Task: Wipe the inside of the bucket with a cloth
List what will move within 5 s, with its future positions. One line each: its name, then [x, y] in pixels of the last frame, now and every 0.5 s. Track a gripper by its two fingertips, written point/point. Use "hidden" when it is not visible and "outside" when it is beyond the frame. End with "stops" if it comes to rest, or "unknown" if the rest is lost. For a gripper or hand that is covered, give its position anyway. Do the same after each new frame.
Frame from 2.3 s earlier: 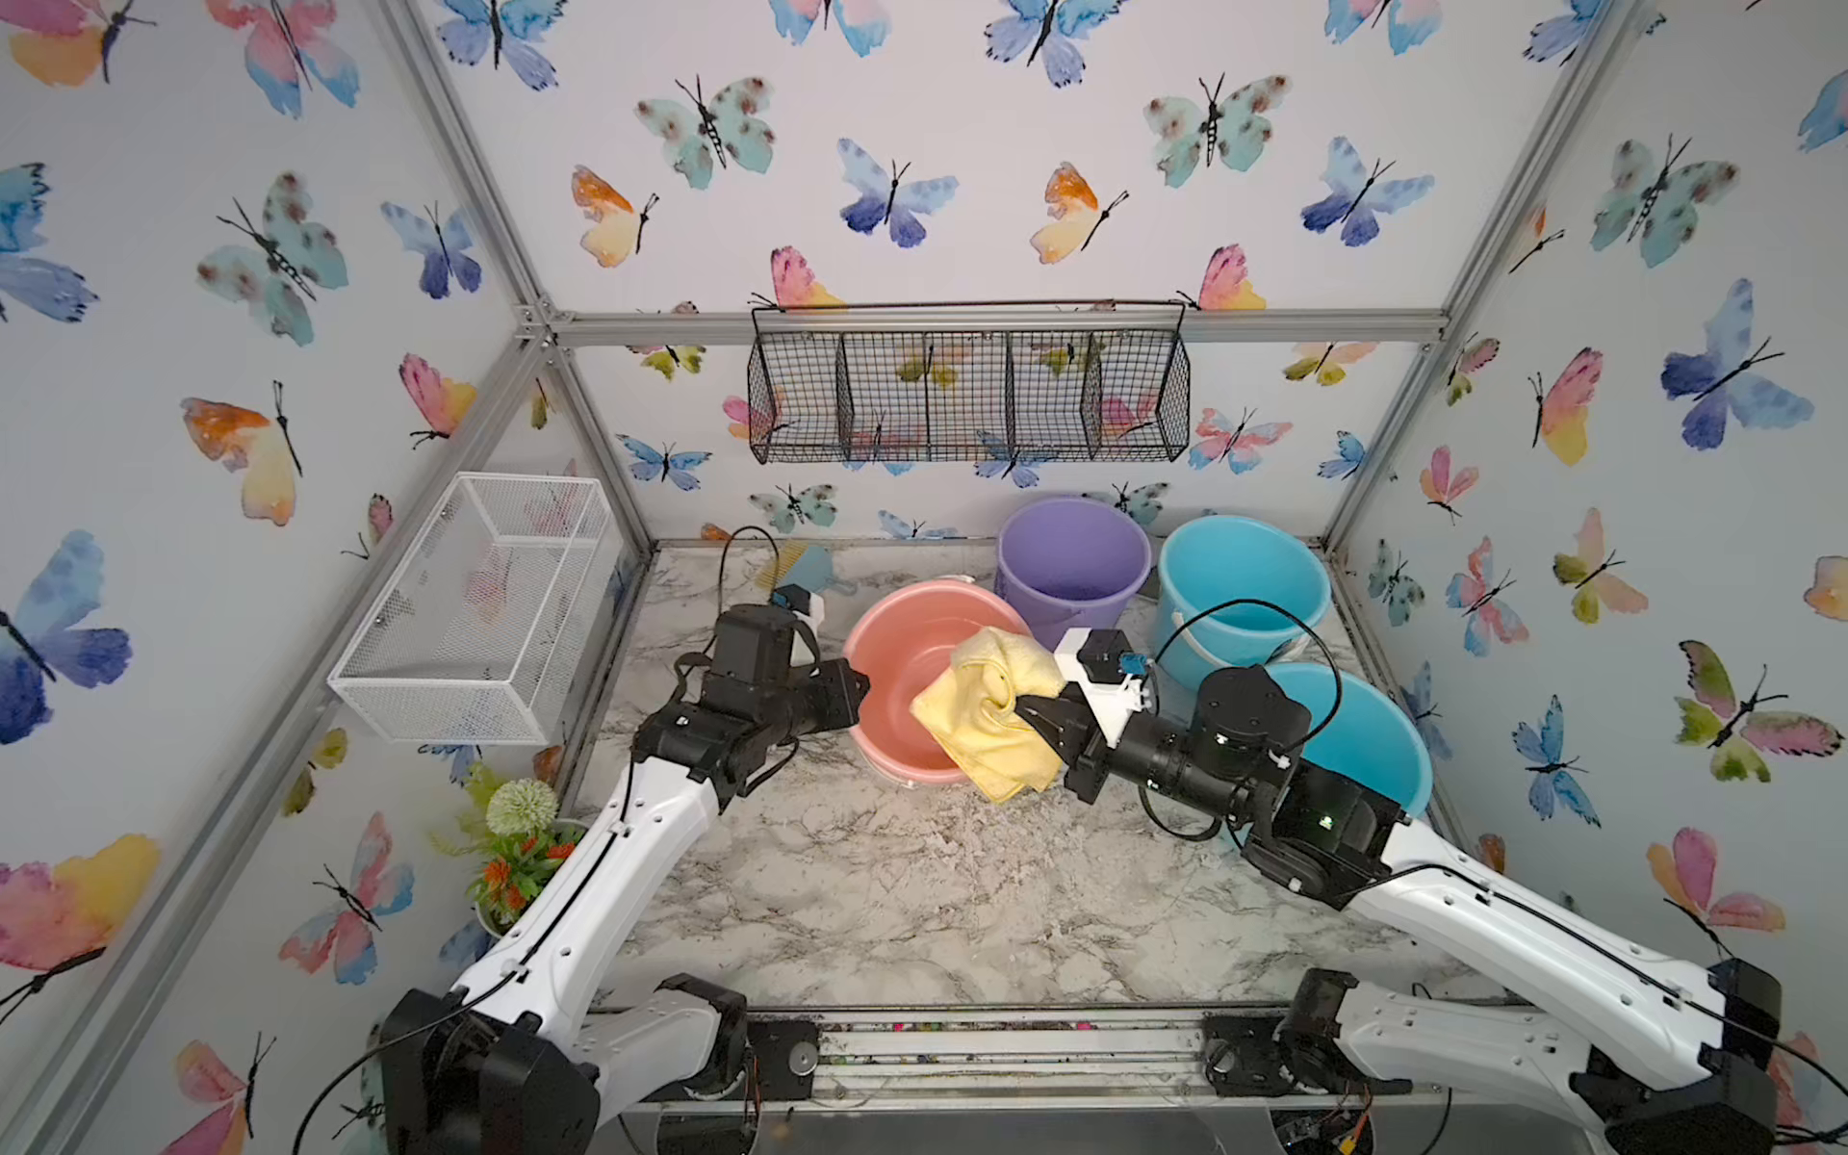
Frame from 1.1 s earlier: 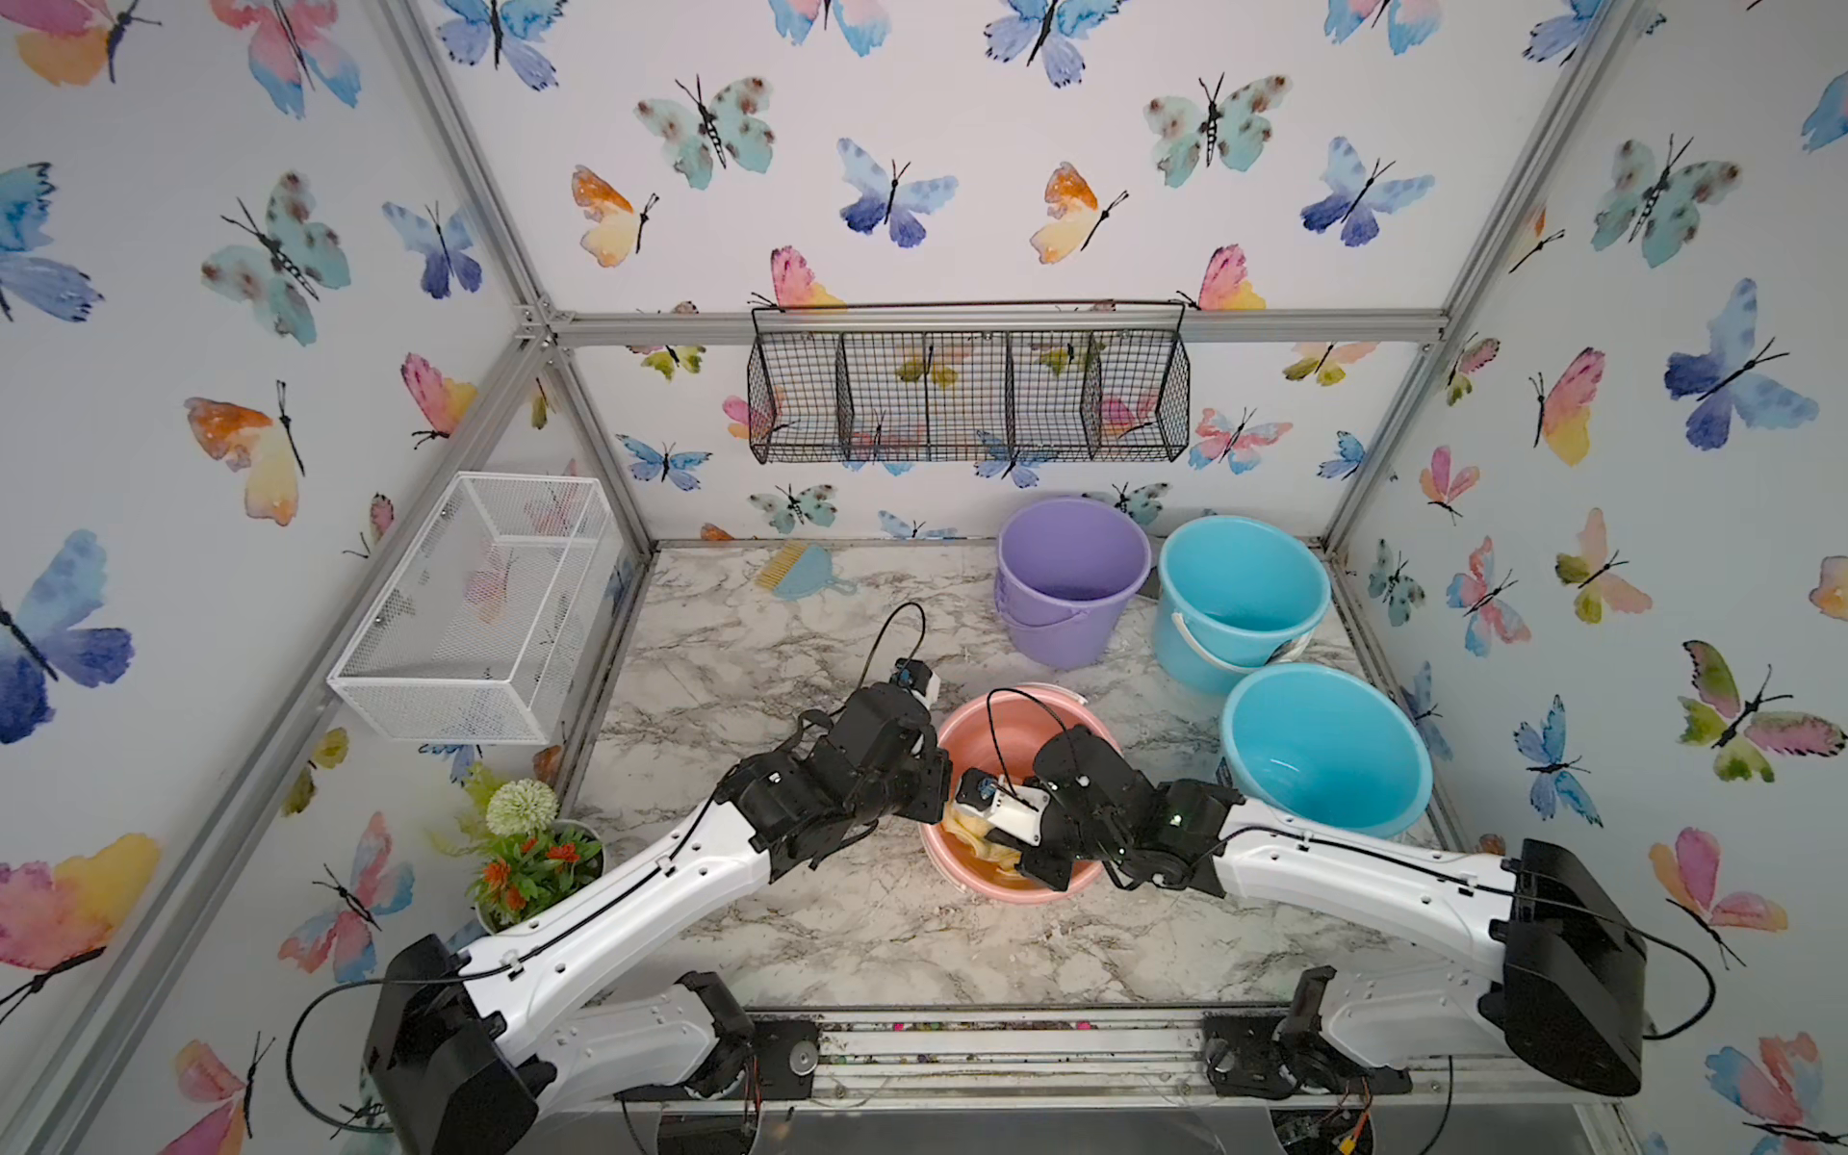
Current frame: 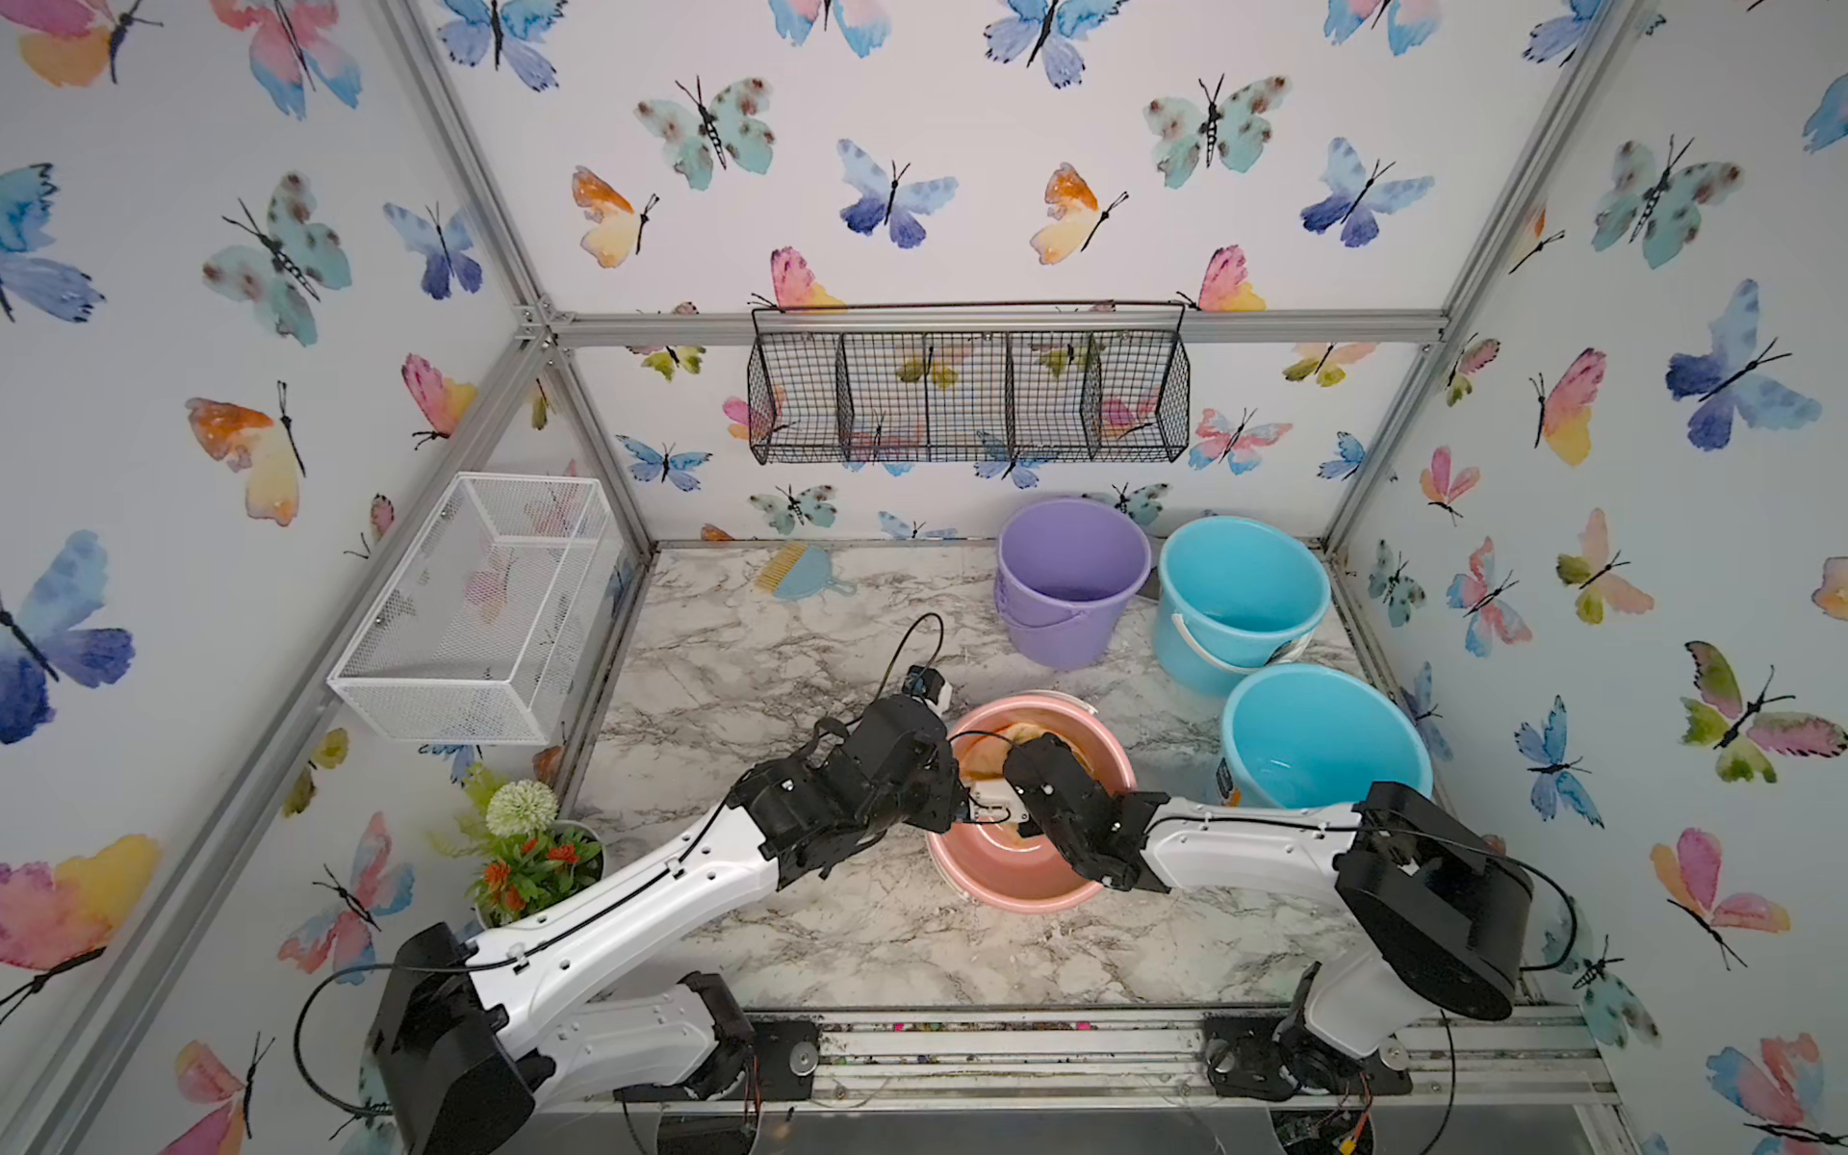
pink bucket: [1031, 800] [1027, 816] [1029, 834] [1032, 832] [1028, 827] [1031, 841] stops
yellow cloth: [1005, 768] [1017, 833] [1021, 871] [1011, 826] [1002, 789] [1003, 835] [1009, 860] [1009, 824] [1012, 811] [1022, 852] [1017, 876]
robot's right gripper: [1010, 759]/[1009, 755] [1027, 790]/[1025, 786] [1023, 880]/[1021, 876] [981, 817]/[980, 813] [1008, 765]/[1007, 761] [1026, 836]/[1024, 832] [1002, 873]/[1001, 869] [972, 817]/[971, 812] [999, 773]/[999, 770] [1029, 825]/[1027, 821] [1018, 891]/[1017, 887]

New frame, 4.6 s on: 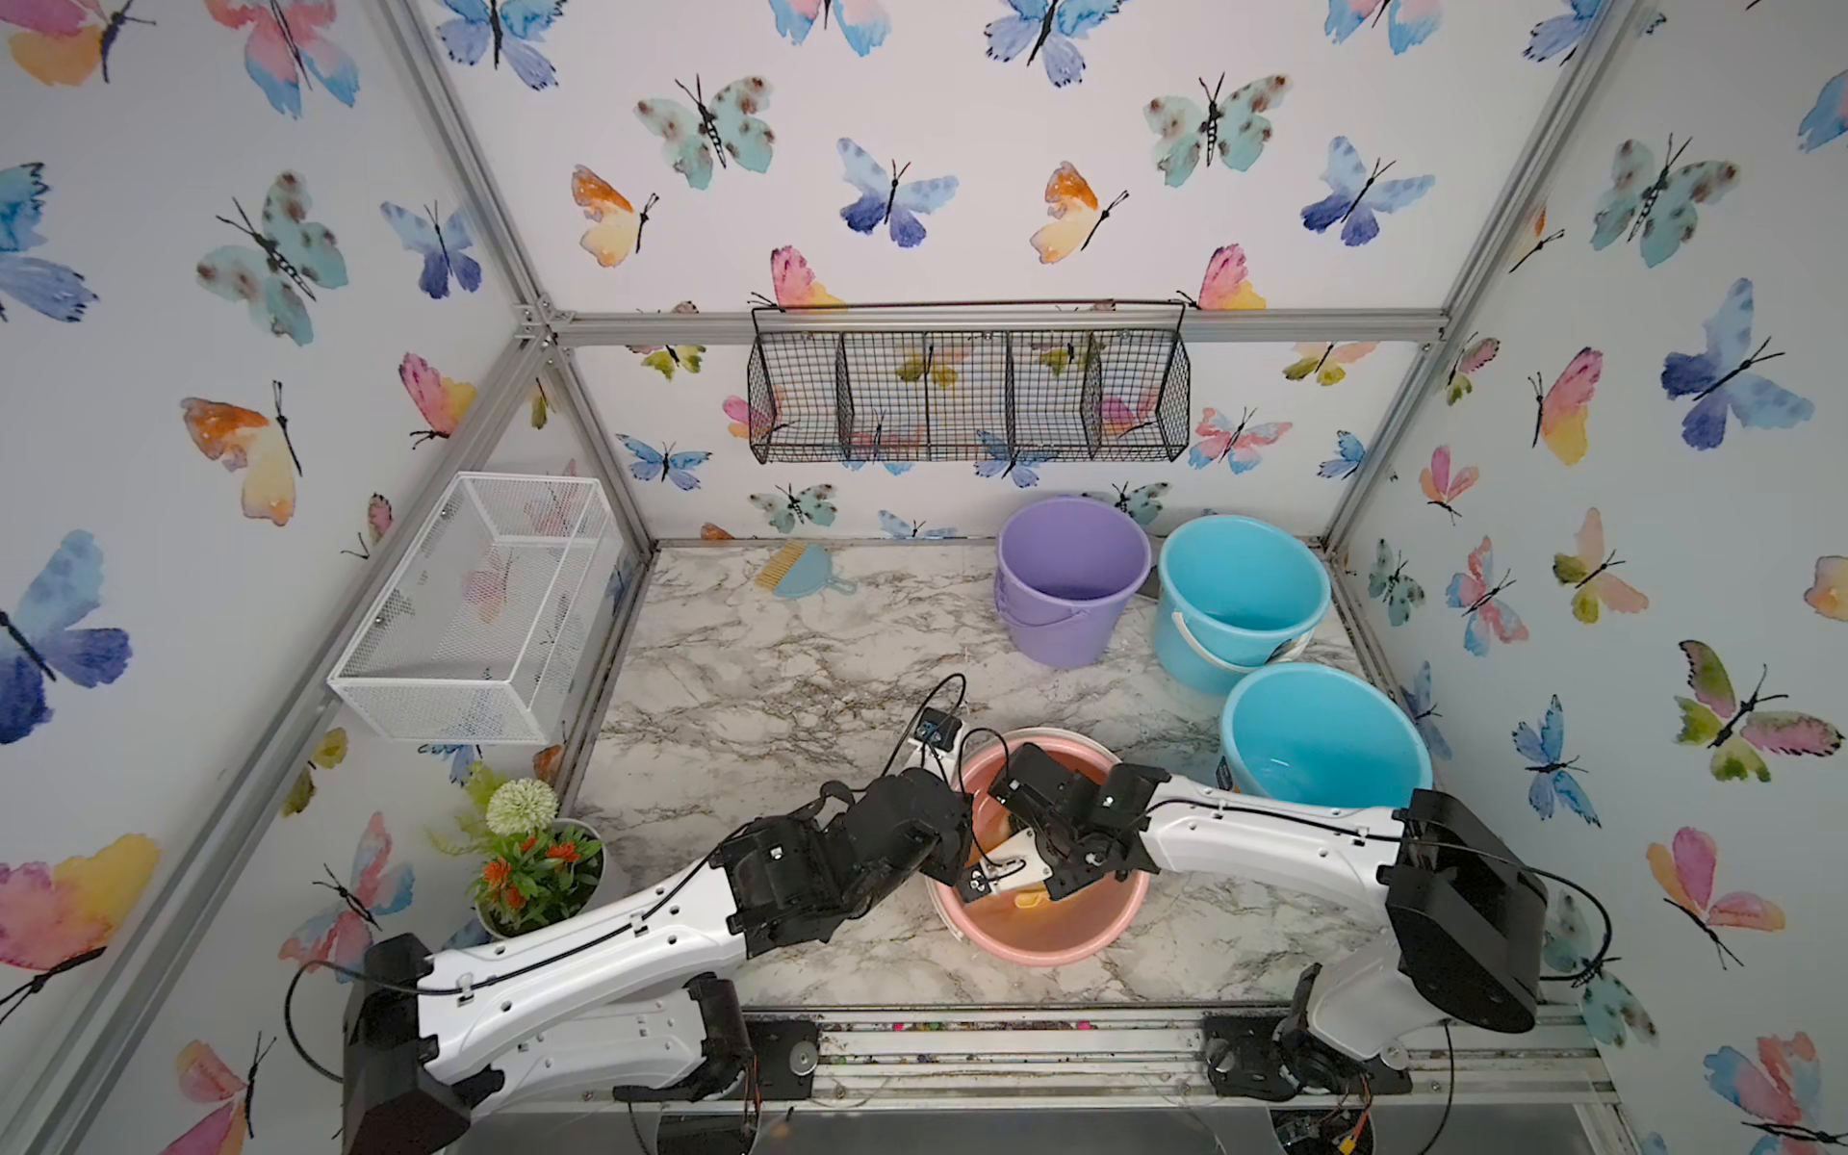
yellow cloth: [1025, 863] [1013, 881] [990, 834] [990, 818] [1021, 858] [1014, 892] [996, 869] [990, 821] [994, 822] [1008, 870] [1006, 884]
robot's right gripper: [1032, 855]/[1030, 851] [1004, 892]/[1003, 888] [965, 816]/[965, 811] [990, 780]/[989, 777] [1021, 822]/[1020, 818] [1018, 901]/[1016, 896] [964, 868]/[963, 864] [968, 785]/[969, 781] [995, 774]/[995, 770] [1027, 873]/[1026, 868] [997, 882]/[996, 877]

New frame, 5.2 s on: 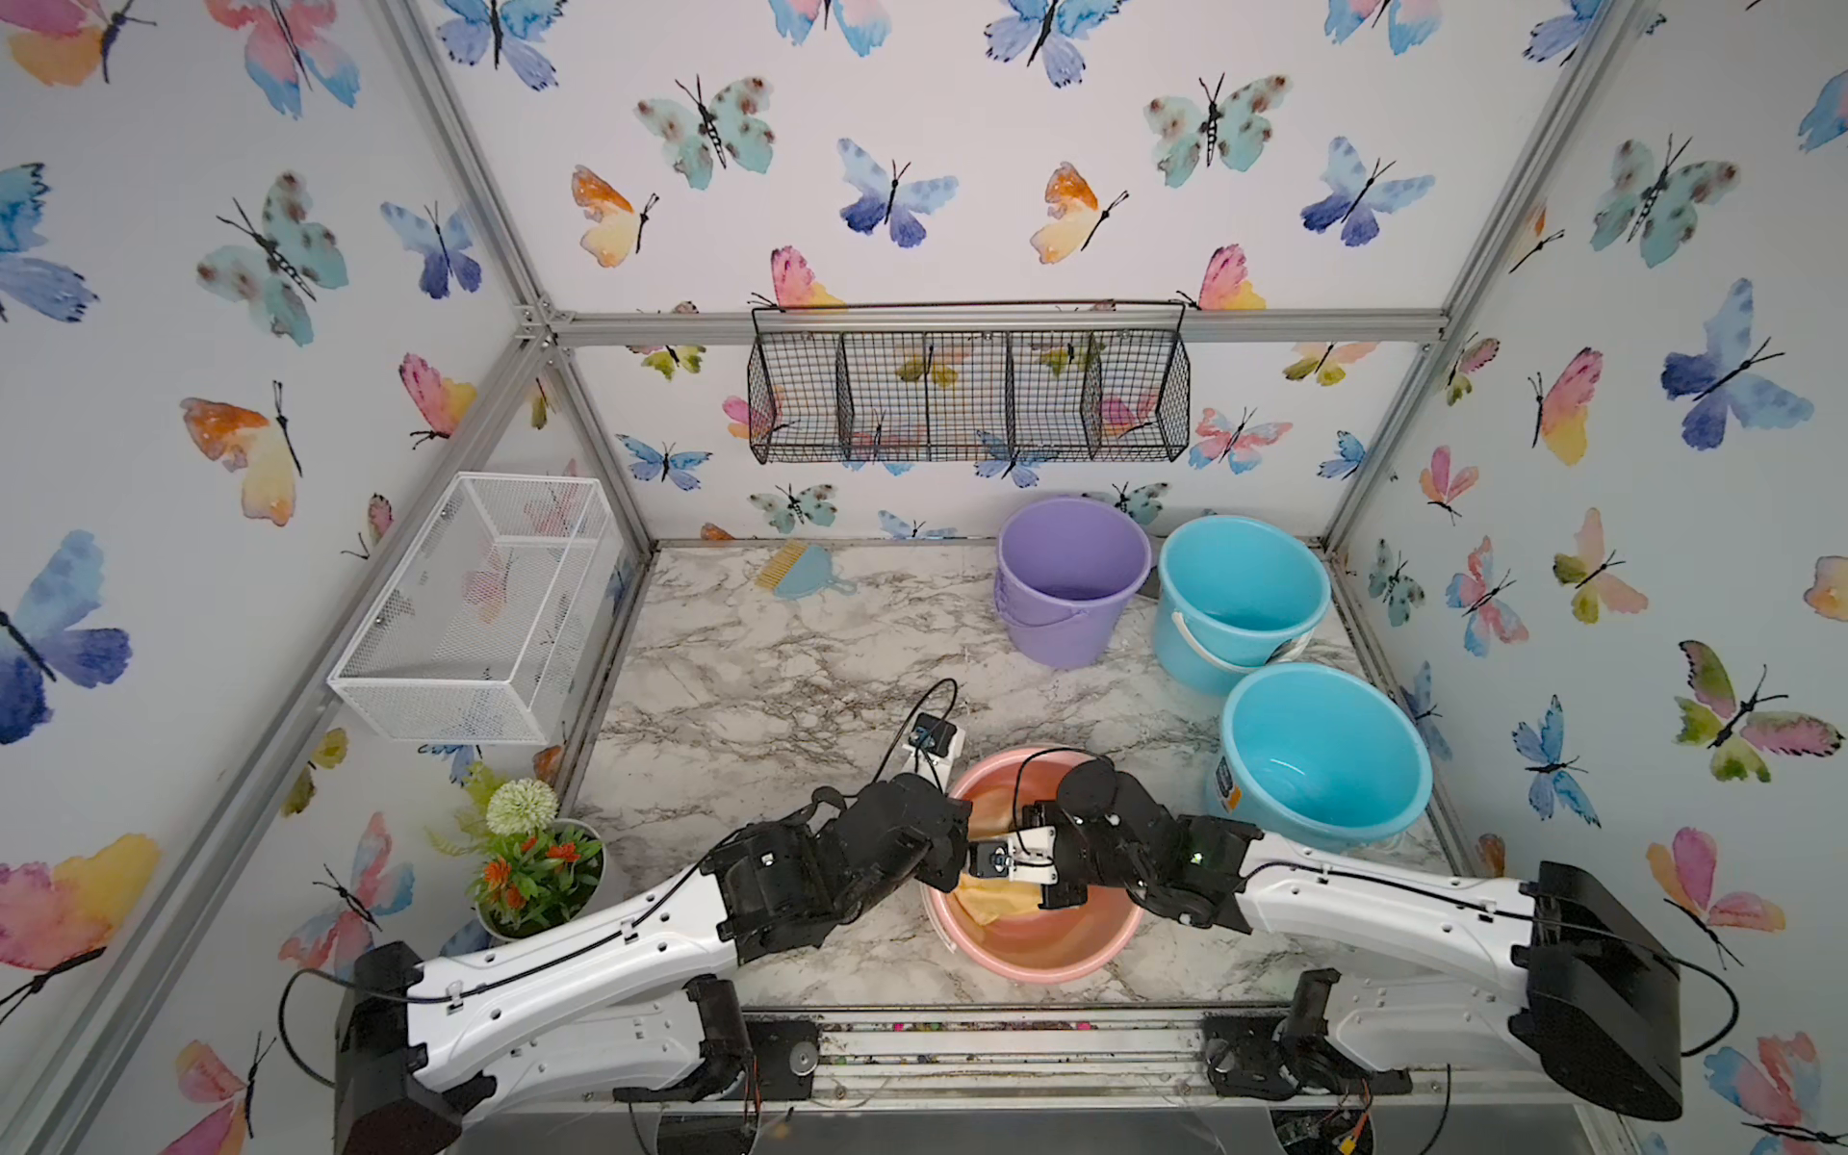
yellow cloth: [1002, 881] [1013, 785] [1025, 806] [1011, 834] [1016, 830] [1032, 818] [1048, 820] [1049, 875] [1034, 896] [1047, 880] [1059, 858]
robot's right gripper: [991, 851]/[991, 846] [1021, 766]/[1022, 761] [1029, 786]/[1027, 782] [1018, 820]/[1016, 817] [1013, 817]/[1012, 813] [1034, 773]/[1033, 769] [1056, 786]/[1054, 782] [1077, 854]/[1074, 849] [1055, 871]/[1054, 867] [1045, 853]/[1044, 849] [1056, 810]/[1058, 805]

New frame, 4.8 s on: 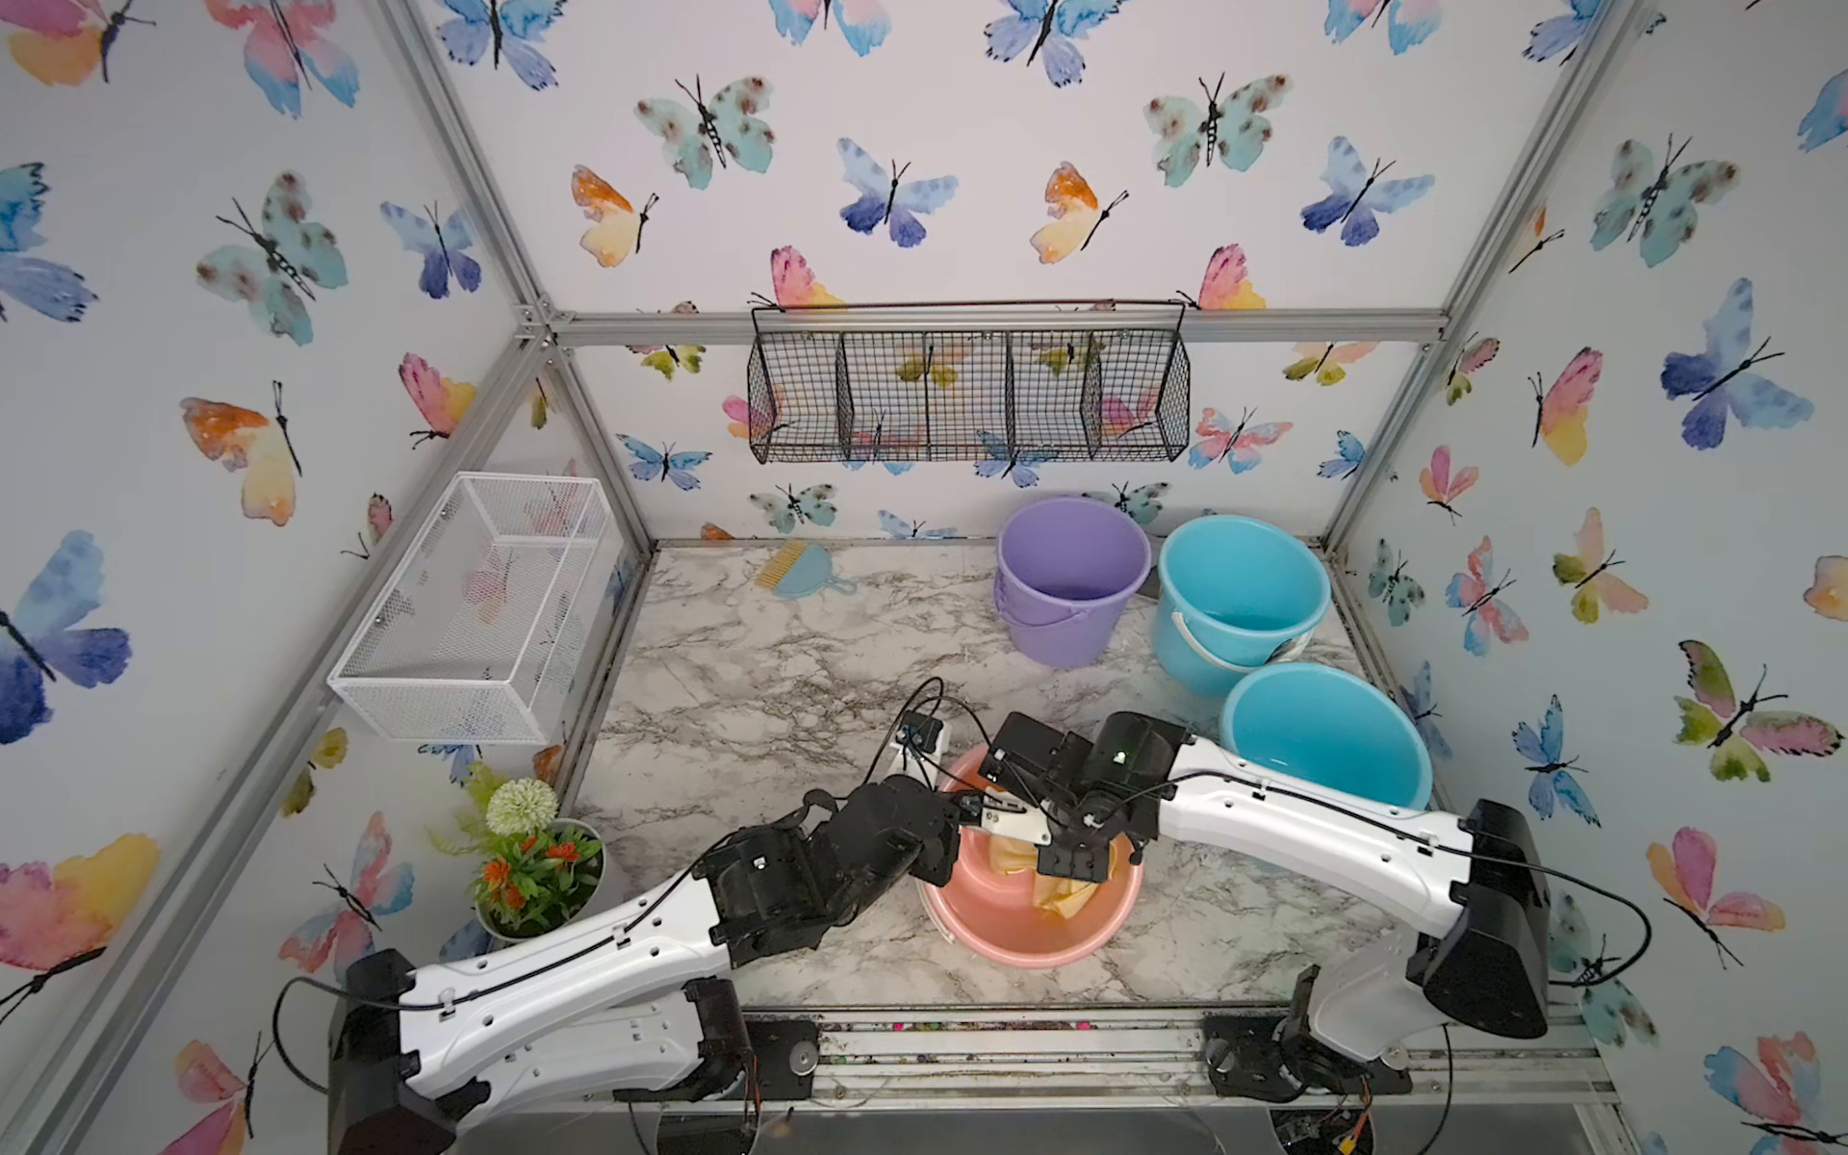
yellow cloth: [1057, 863] [1063, 849] [1066, 895] [1016, 886] [1015, 892] [1019, 896] [1019, 912] [1003, 904] [999, 901] stops
robot's right gripper: [1058, 838]/[1058, 833] [1067, 823]/[1070, 819] [1079, 889]/[1082, 886] [1035, 904]/[1039, 902] [1023, 895]/[1027, 893] [1037, 897]/[1041, 895] [1035, 926]/[1039, 925] [1001, 932]/[1004, 931] [999, 926]/[1003, 924] [1008, 919]/[1011, 917] [985, 903]/[989, 903]

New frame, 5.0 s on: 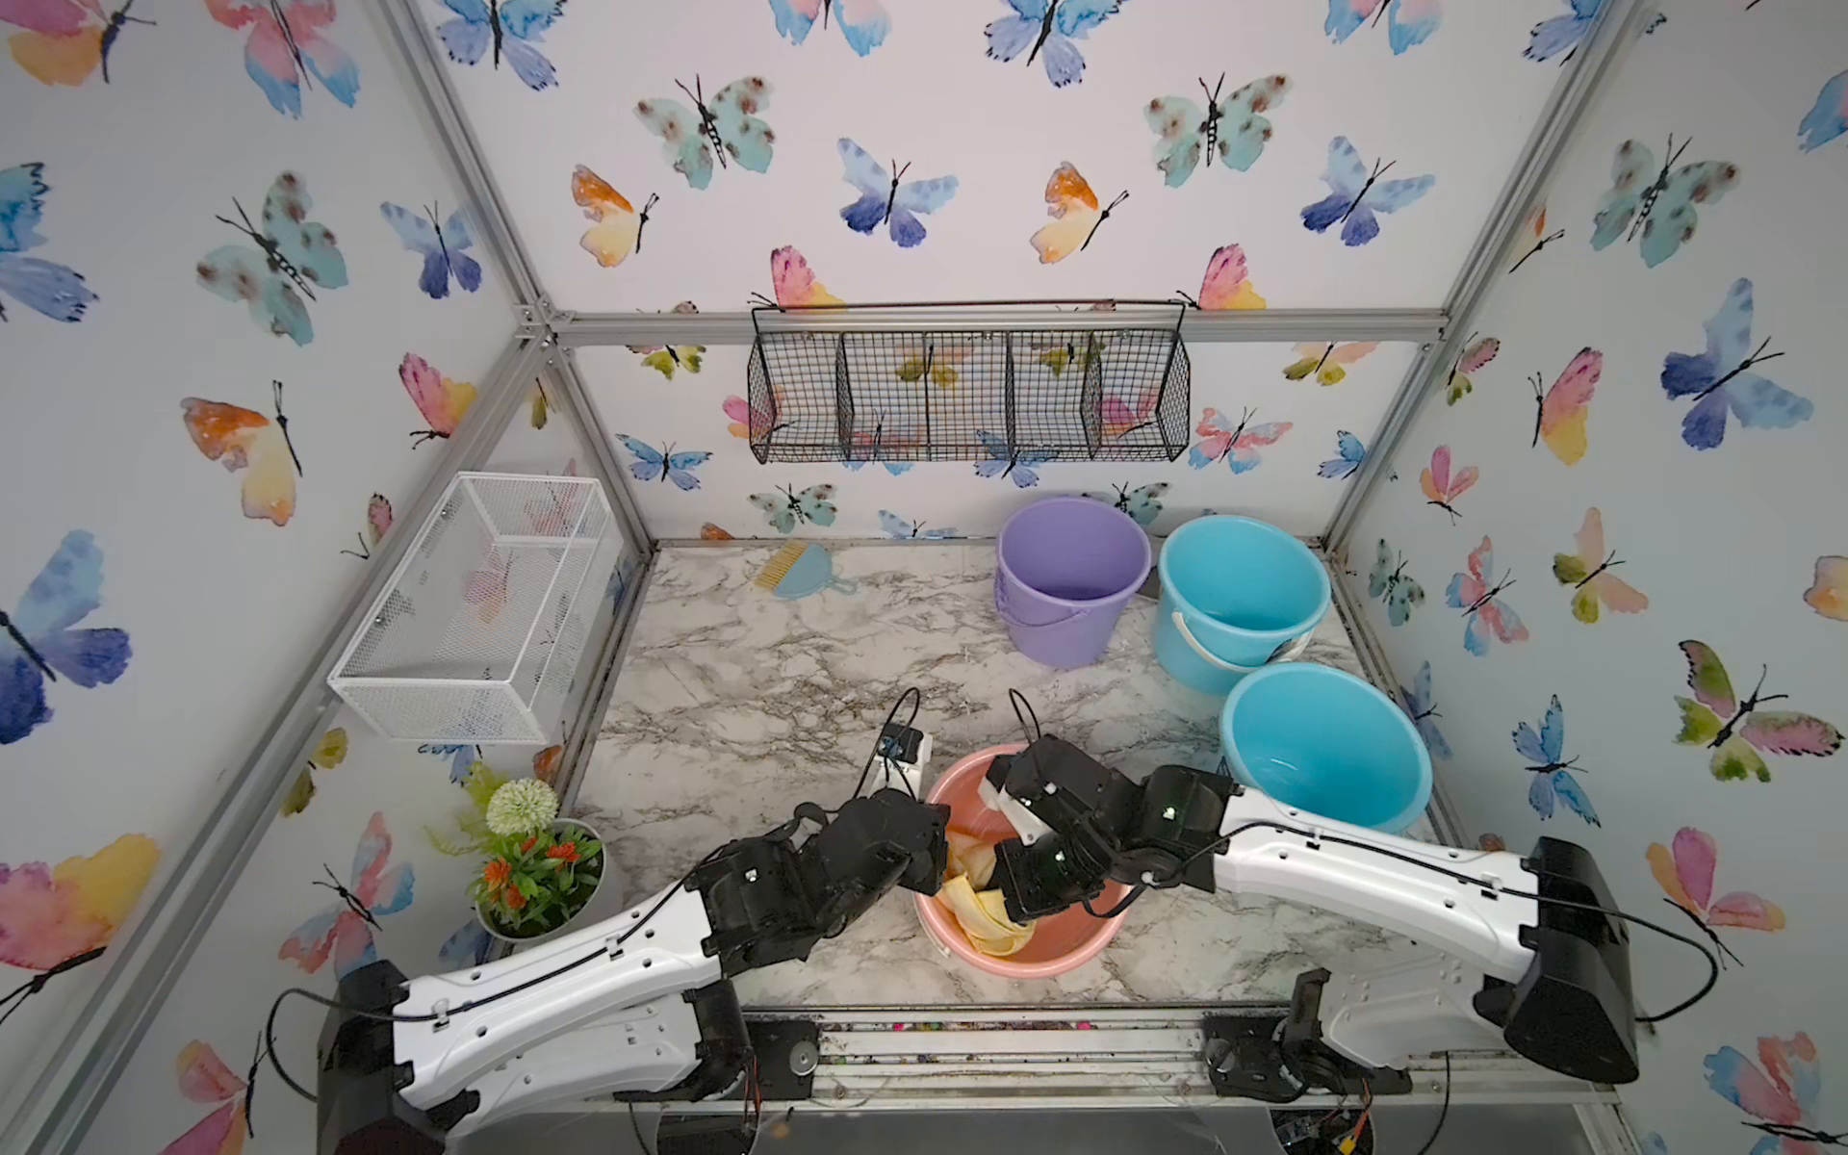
pink bucket: [1028, 858] [1028, 855] [1022, 852] [1016, 849] [993, 826] [986, 811] [979, 797] [973, 791] [964, 795] [987, 792] [1013, 808]
yellow cloth: [985, 898] [985, 889] [999, 898] [1005, 898] [967, 866] [952, 837] [936, 808] [925, 788] [918, 793] [936, 785] [964, 785]
robot's left gripper: [935, 809]/[944, 812] [938, 808]/[948, 810] [935, 809]/[944, 811] [928, 810]/[938, 812] [904, 791]/[913, 793] [874, 759]/[884, 759] [878, 767]/[887, 767] [883, 778]/[892, 778] [873, 781]/[883, 781] [897, 772]/[907, 772] [928, 783]/[937, 784]
robot's right gripper: [985, 903]/[989, 903] [957, 884]/[960, 884] [961, 901]/[965, 901] [980, 908]/[984, 907] [954, 877]/[958, 876] [905, 810]/[909, 809] [891, 787]/[894, 787] [891, 809]/[894, 808] [885, 814]/[888, 814] [917, 824]/[920, 823] [958, 763]/[961, 760]

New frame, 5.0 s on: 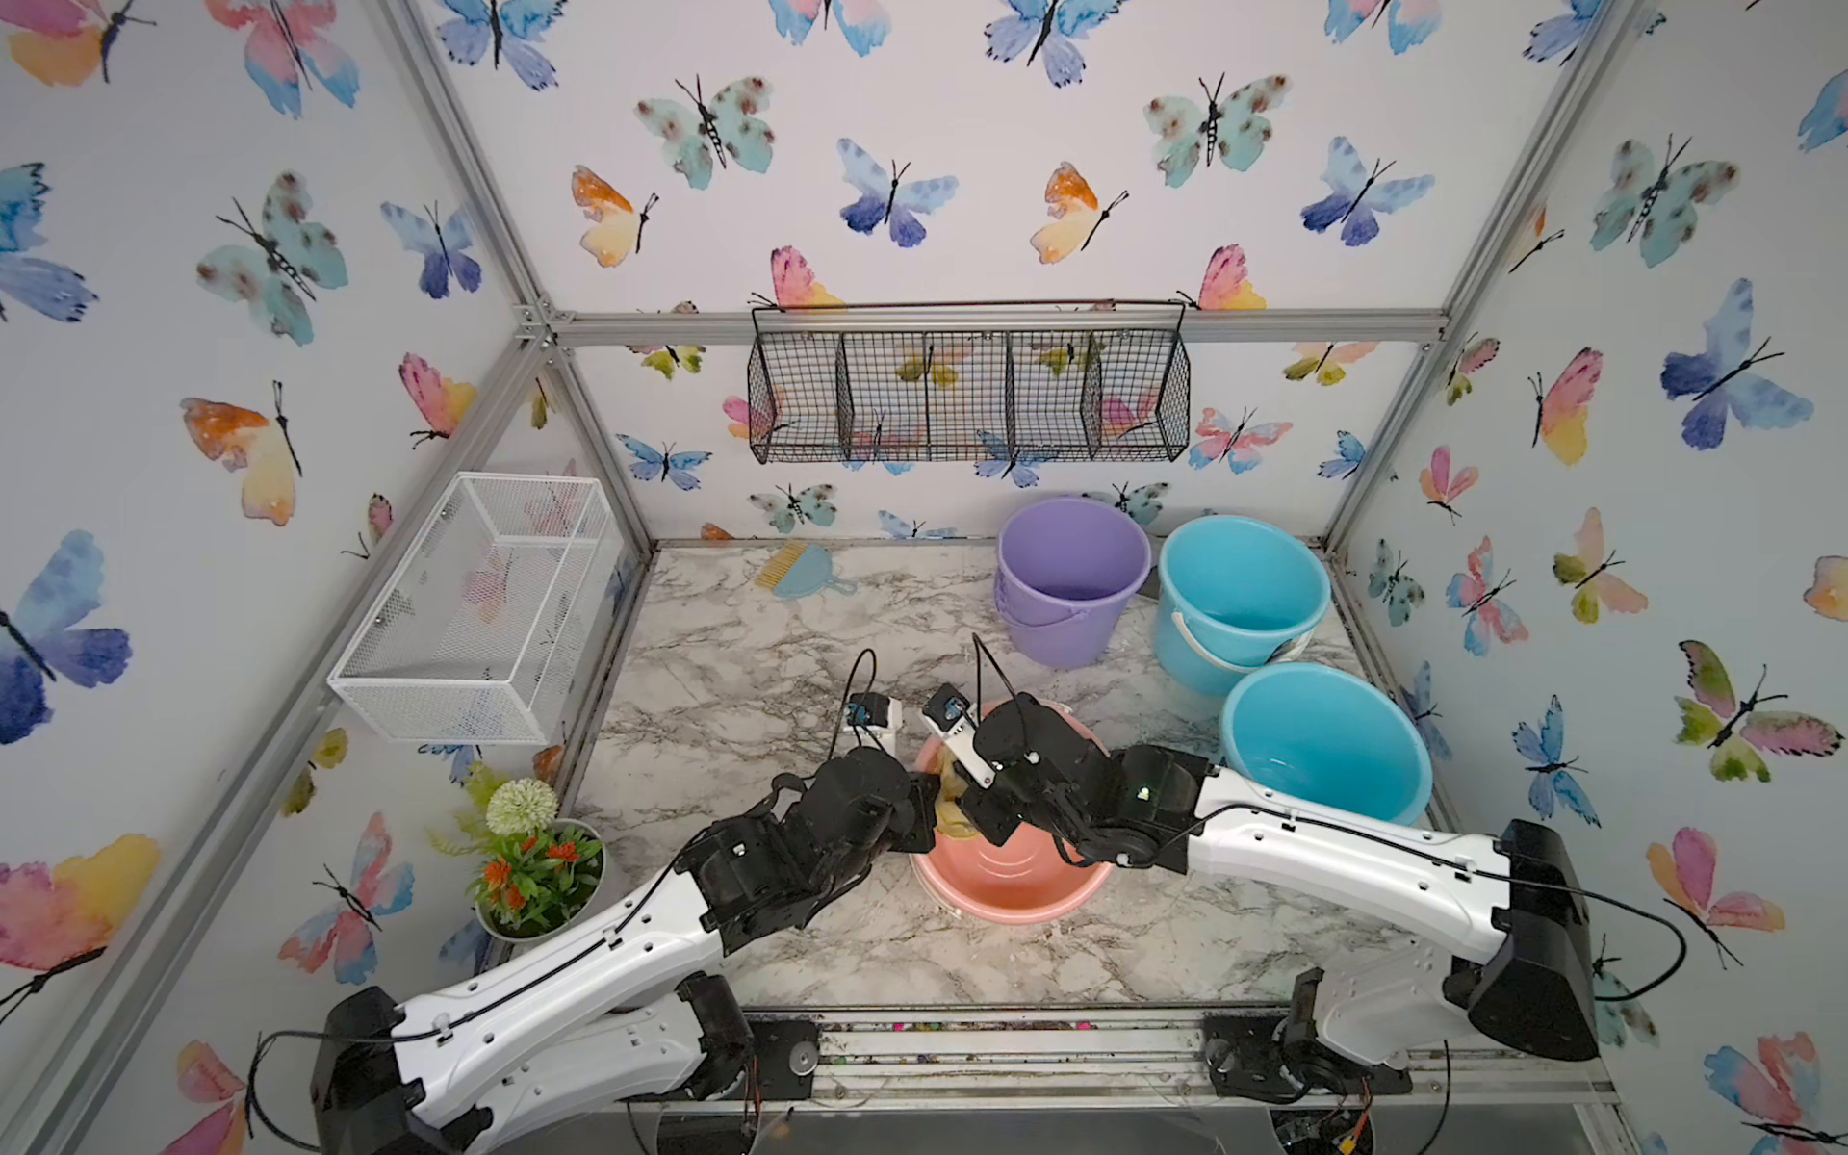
pink bucket: [1013, 808] [1016, 814] [1006, 821] [995, 828] [988, 834] [993, 823] [998, 811] [992, 822] [990, 835] stops
yellow cloth: [964, 785] [1031, 751] [1009, 796] [987, 841] [964, 884] [963, 835] [962, 786] hidden [1011, 892] [967, 897] [935, 854]
robot's left gripper: [928, 783]/[937, 784] [928, 788]/[936, 788] [911, 793]/[920, 793] [874, 789]/[883, 788] [898, 801]/[907, 801] [913, 797]/[921, 797] [914, 791]/[923, 791] [906, 795]/[915, 795] stops
robot's right gripper: [958, 763]/[961, 760] [994, 744]/[996, 740] [1047, 800]/[1048, 796] [1003, 854]/[1005, 850] [952, 907]/[955, 904] [919, 830]/[922, 827] [958, 754]/[961, 751] [1007, 768]/[1009, 765] [1029, 876]/[1032, 872] [963, 925]/[965, 922] [922, 879]/[924, 876]

